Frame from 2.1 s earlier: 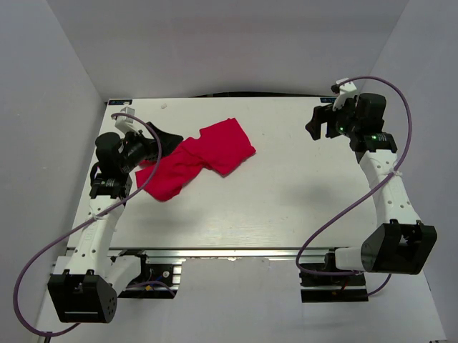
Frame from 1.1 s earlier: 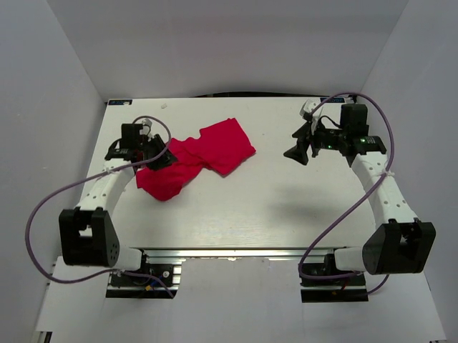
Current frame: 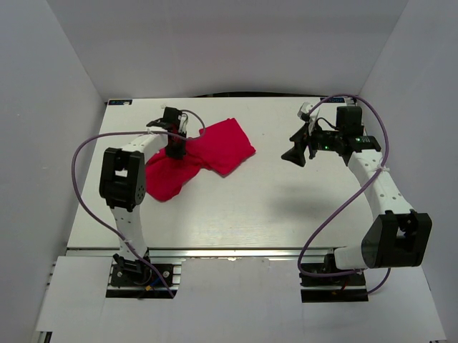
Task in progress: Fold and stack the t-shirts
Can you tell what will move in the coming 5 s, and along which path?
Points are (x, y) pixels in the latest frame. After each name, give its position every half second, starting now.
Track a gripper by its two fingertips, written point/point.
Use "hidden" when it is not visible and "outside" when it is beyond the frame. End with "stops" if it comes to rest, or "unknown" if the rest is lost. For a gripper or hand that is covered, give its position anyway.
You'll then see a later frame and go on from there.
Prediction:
red t-shirt: (198, 157) (199, 150) (198, 141) (201, 149) (205, 157) (208, 162) (208, 162) (208, 162) (208, 162) (214, 162) (228, 164)
robot's left gripper: (181, 159)/(181, 159) (186, 125)/(186, 125) (193, 100)/(193, 100) (197, 96)/(197, 96) (197, 127)/(199, 126) (235, 134)/(241, 131) (178, 136)/(191, 130) (158, 162)/(173, 153) (155, 164)/(170, 155) (155, 165)/(171, 156) (168, 164)/(182, 155)
robot's right gripper: (281, 156)/(290, 140) (279, 156)/(287, 141) (251, 150)/(259, 138) (231, 156)/(238, 138) (235, 164)/(240, 143) (246, 174)/(249, 152) (223, 206)/(219, 186) (198, 195)/(195, 186) (203, 201)/(200, 191) (207, 183)/(207, 183) (290, 157)/(290, 157)

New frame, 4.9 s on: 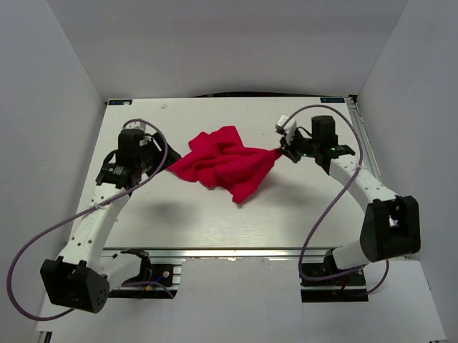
red t-shirt: (225, 163) (240, 166) (240, 166) (240, 166) (240, 166) (240, 166) (247, 165) stops
robot's left gripper: (165, 164)/(180, 156) (174, 162)/(188, 154) (176, 165)/(189, 157) stops
robot's right gripper: (276, 150)/(276, 150) (294, 161)/(300, 154) (252, 193)/(255, 185) (248, 195)/(254, 187) (253, 189)/(255, 187) (277, 161)/(277, 161) (322, 167)/(327, 164) (287, 190)/(290, 176) (270, 206)/(271, 193) (272, 201)/(274, 189) (276, 201)/(277, 189)

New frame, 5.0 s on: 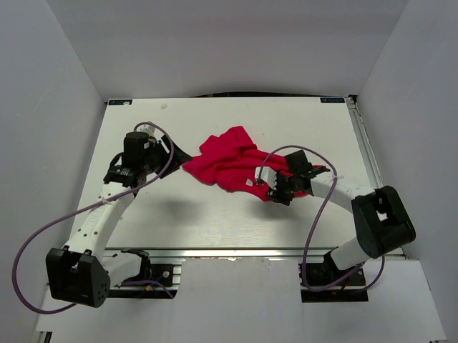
red t-shirt: (245, 166) (245, 166) (245, 166) (245, 166) (241, 163) (236, 157) (233, 142) (220, 128) (215, 149) (208, 167) (204, 175)
robot's left gripper: (179, 166)/(191, 158) (179, 166)/(191, 158) (179, 168)/(191, 160) (179, 168)/(191, 160) (179, 168)/(191, 160) (178, 163)/(190, 156) (182, 165)/(193, 159) (177, 155)/(188, 153) (169, 100)/(183, 101) (141, 113)/(158, 110) (132, 135)/(150, 128)
robot's right gripper: (274, 201)/(276, 189) (288, 201)/(289, 189) (292, 198)/(293, 188) (295, 196)/(295, 195) (284, 176)/(284, 176) (263, 131)/(263, 131) (242, 82)/(242, 82) (216, 40)/(216, 40) (207, 94)/(207, 94) (177, 126)/(177, 126) (159, 176)/(159, 176)

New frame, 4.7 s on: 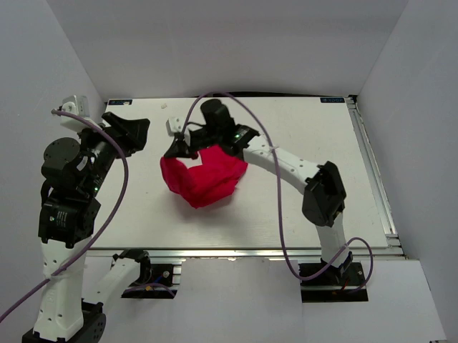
red t-shirt: (205, 174) (203, 176) (198, 177) (190, 176) (190, 184) stops
robot's left gripper: (129, 122)/(147, 117) (142, 148)/(158, 140) (126, 148)/(141, 139) (105, 146)/(119, 136) (129, 152)/(143, 141) (146, 189)/(167, 179) (133, 202)/(157, 195) (136, 200)/(158, 196) (144, 194)/(158, 192) (146, 197)/(158, 195) (145, 194)/(150, 194)
robot's right gripper: (164, 156)/(164, 156) (159, 177)/(159, 177) (142, 183)/(142, 183) (123, 161)/(124, 150) (165, 147)/(166, 135) (211, 166)/(211, 153) (229, 163)/(229, 152) (243, 163)/(244, 152) (248, 162)/(249, 152) stops

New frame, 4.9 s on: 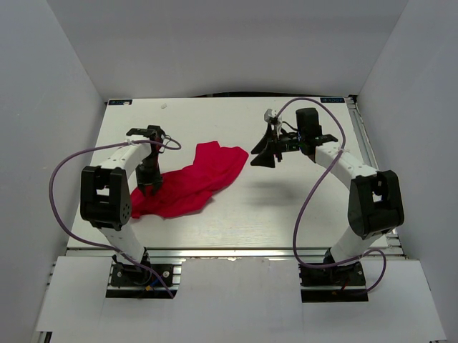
red t-shirt: (190, 184) (190, 183) (190, 183) (190, 182) (190, 182) (190, 182) (190, 181) (189, 169) (187, 159) (180, 165) (172, 183)
robot's left gripper: (144, 195)/(152, 194) (148, 191)/(148, 191) (153, 156)/(153, 156) (154, 157)/(154, 157) (161, 169)/(161, 169) (158, 166)/(164, 164) (159, 166)/(160, 166) (157, 135)/(157, 135) (139, 90)/(139, 90) (137, 85)/(137, 85) (135, 135)/(135, 135)
robot's right gripper: (250, 162)/(251, 152) (250, 164)/(251, 154) (251, 167)/(252, 157) (248, 167)/(249, 157) (247, 168)/(248, 158) (247, 168)/(248, 158) (247, 166)/(248, 157) (243, 155)/(246, 146) (237, 142)/(240, 133) (235, 145)/(235, 132) (229, 145)/(231, 134)

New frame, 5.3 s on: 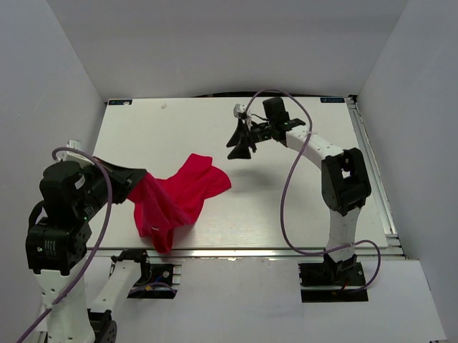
red t-shirt: (175, 198) (175, 200) (175, 200) (175, 200) (180, 196) (205, 178) (218, 182) (222, 183) stops
robot's left gripper: (144, 169)/(144, 169) (144, 178)/(144, 178) (143, 178)/(143, 178) (143, 178)/(143, 178) (144, 171)/(144, 171) (157, 147)/(157, 147) (162, 159)/(162, 159) (164, 164)/(164, 164) stops
robot's right gripper: (226, 157)/(226, 147) (217, 184)/(217, 175) (216, 179)/(219, 171) (216, 180)/(216, 178) (220, 176)/(220, 176) (261, 155)/(261, 155) (277, 171)/(279, 170) (279, 165)/(283, 157) (290, 182)/(290, 171) (286, 187)/(285, 176) (285, 189)/(284, 179)

